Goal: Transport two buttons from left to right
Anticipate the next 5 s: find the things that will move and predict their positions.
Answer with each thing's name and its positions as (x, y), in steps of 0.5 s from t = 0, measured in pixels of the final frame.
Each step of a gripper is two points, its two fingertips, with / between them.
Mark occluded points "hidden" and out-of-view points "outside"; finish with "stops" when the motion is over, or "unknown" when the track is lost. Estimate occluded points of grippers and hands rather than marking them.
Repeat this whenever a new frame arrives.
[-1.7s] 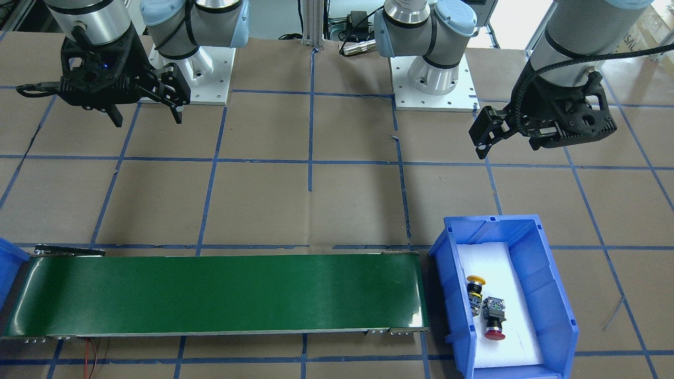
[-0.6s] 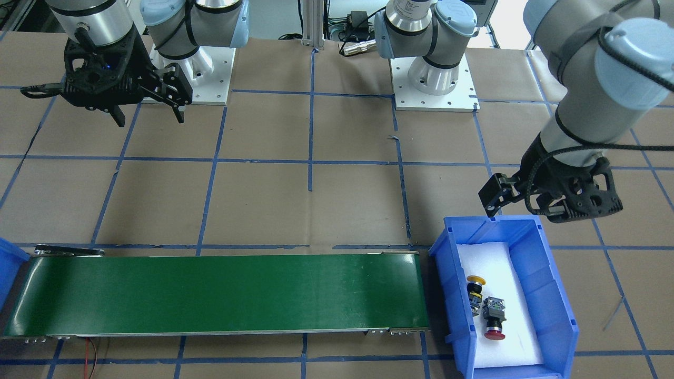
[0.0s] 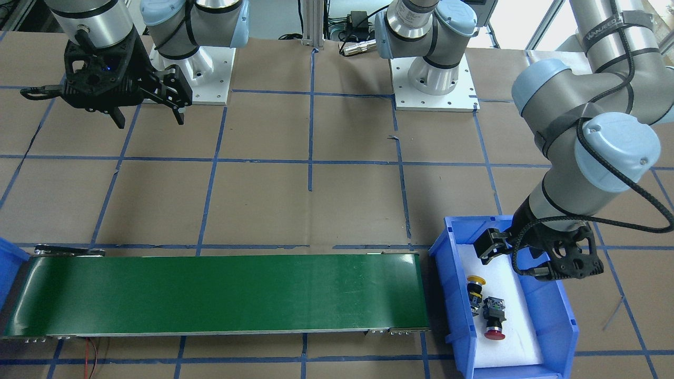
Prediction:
robot's left gripper: (529, 256)/(483, 262) (527, 272)/(482, 272) (518, 278)/(477, 277) (510, 277)/(471, 274) (504, 277)/(470, 274) (496, 273)/(467, 270) (489, 270)/(462, 267) (488, 273)/(461, 270) (488, 276)/(461, 273) (489, 280)/(463, 277) (489, 284)/(463, 281)

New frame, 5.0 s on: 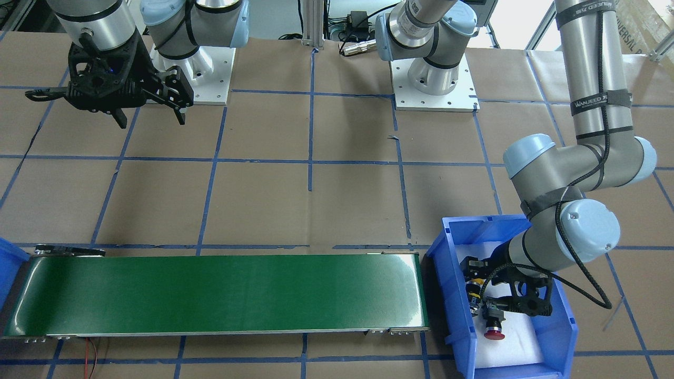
yellow push button: (475, 296) (475, 297) (476, 299) (476, 300) (483, 290) (500, 244) (481, 221) (444, 243) (406, 267) (367, 292) (352, 289)
robot's left gripper: (489, 284)/(463, 281) (488, 285)/(462, 282) (486, 286)/(464, 283) (486, 284)/(470, 282) (499, 270)/(482, 268) (513, 230)/(494, 228) (493, 205)/(474, 203) (448, 234)/(428, 233) (402, 267)/(383, 266) (380, 277)/(361, 277) (391, 276)/(351, 274)
robot's right gripper: (181, 122)/(127, 125) (181, 122)/(127, 125) (181, 122)/(127, 125) (181, 123)/(127, 125) (181, 123)/(128, 125) (183, 124)/(131, 126) (183, 124)/(131, 126) (183, 124)/(130, 126) (181, 126)/(127, 128) (177, 129)/(123, 131) (173, 134)/(117, 137)

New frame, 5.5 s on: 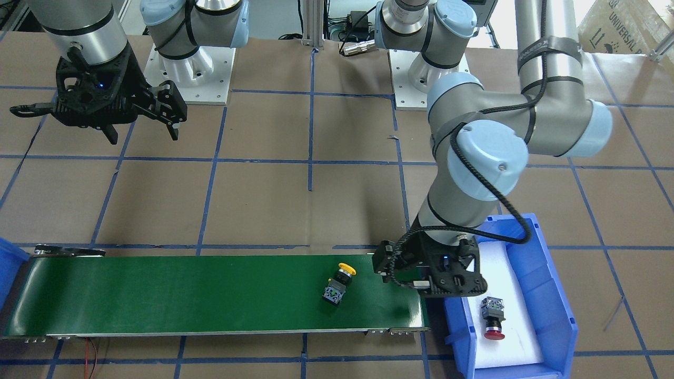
yellow push button: (338, 284) (332, 284) (325, 284) (318, 284) (311, 284) (304, 285) (297, 285) (290, 285) (283, 285) (276, 285) (269, 285)
red push button: (494, 318) (494, 318) (494, 318) (494, 318) (494, 318) (494, 318) (494, 318) (495, 318) (496, 319) (497, 313) (499, 299)
robot's left gripper: (433, 279)/(386, 280) (506, 290)/(458, 295) (525, 305)/(481, 311) (526, 312)/(484, 316) (519, 318)/(482, 319) (518, 319)/(483, 319) (511, 318)/(478, 317) (504, 317)/(472, 315) (498, 317)/(479, 316) (503, 314)/(485, 314) (515, 299)/(496, 298)
robot's right gripper: (173, 138)/(117, 140) (175, 137)/(120, 140) (175, 136)/(120, 138) (175, 137)/(119, 138) (176, 141)/(121, 141) (176, 173)/(122, 172) (179, 206)/(130, 198) (199, 236)/(154, 227) (222, 258)/(175, 252) (244, 282)/(198, 277) (252, 291)/(207, 285)

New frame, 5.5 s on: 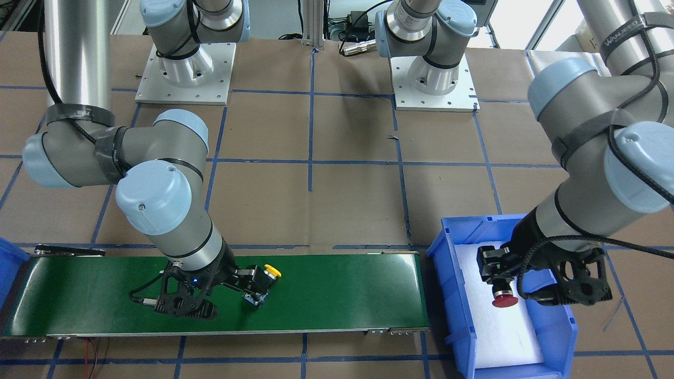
yellow push button: (262, 285) (257, 285) (251, 285) (248, 285) (232, 286) (197, 288) (145, 277) (102, 264) hidden hidden hidden
red push button: (501, 285) (452, 291) (405, 296) (394, 294) (383, 292) (374, 292) (366, 292) (359, 292) (352, 292) (345, 293) (338, 293)
robot's left gripper: (503, 277)/(483, 278) (453, 278)/(432, 281) (412, 287)/(392, 290) (397, 286)/(378, 289) (394, 285)/(373, 288) (414, 284)/(373, 291) (451, 267)/(405, 277) (466, 214)/(417, 224) (472, 196)/(422, 205) (473, 192)/(422, 200) (479, 192)/(428, 199)
robot's right gripper: (253, 299)/(209, 293) (254, 305)/(211, 299) (254, 311)/(211, 305) (249, 311)/(217, 306) (241, 308)/(222, 306) (215, 312)/(195, 311) (145, 304)/(122, 307) (67, 277)/(42, 280) outside outside outside

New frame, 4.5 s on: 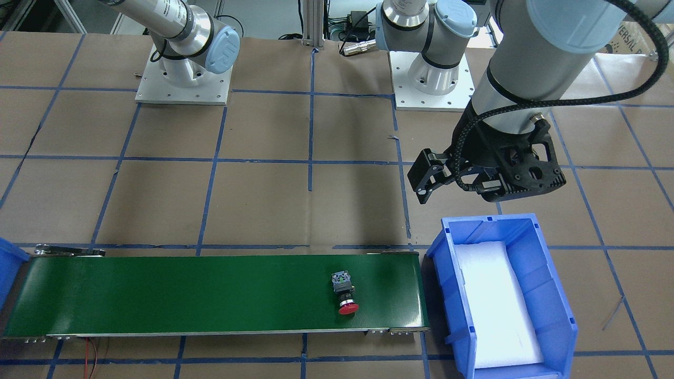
red push button: (344, 293) (338, 293) (331, 293) (324, 293) (317, 293) (310, 294) (303, 294) (296, 294) (288, 294) (281, 294) (273, 294)
robot's left gripper: (473, 191)/(422, 199) (480, 192)/(428, 199) (481, 193)/(429, 199) (479, 196)/(427, 201) (476, 196)/(424, 200) (478, 196)/(426, 199) (478, 196)/(426, 199) (479, 193)/(426, 196) (464, 182)/(412, 182) (470, 173)/(419, 175) (473, 170)/(423, 172)
robot's right gripper: outside outside outside outside outside outside outside outside (100, 306)/(56, 315) (196, 294)/(157, 303) (242, 281)/(207, 288)

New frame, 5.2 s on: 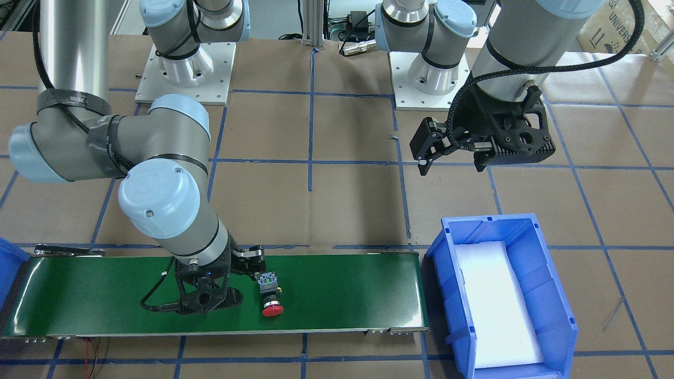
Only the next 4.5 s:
red push button: (270, 294) (263, 294) (256, 294) (233, 297) (162, 303) hidden hidden hidden hidden hidden
robot's left gripper: (474, 170)/(423, 172) (481, 172)/(429, 174) (499, 171)/(448, 174) (499, 169)/(447, 171) (500, 172)/(447, 170) (506, 168)/(452, 167) (504, 167)/(450, 166) (504, 163)/(451, 162) (501, 168)/(449, 167) (500, 170)/(448, 169)
robot's right gripper: (251, 278)/(217, 284) (268, 274)/(235, 281) (267, 280)/(235, 286) (251, 284)/(232, 287) (175, 288)/(154, 293) (38, 283)/(13, 291) outside outside outside outside

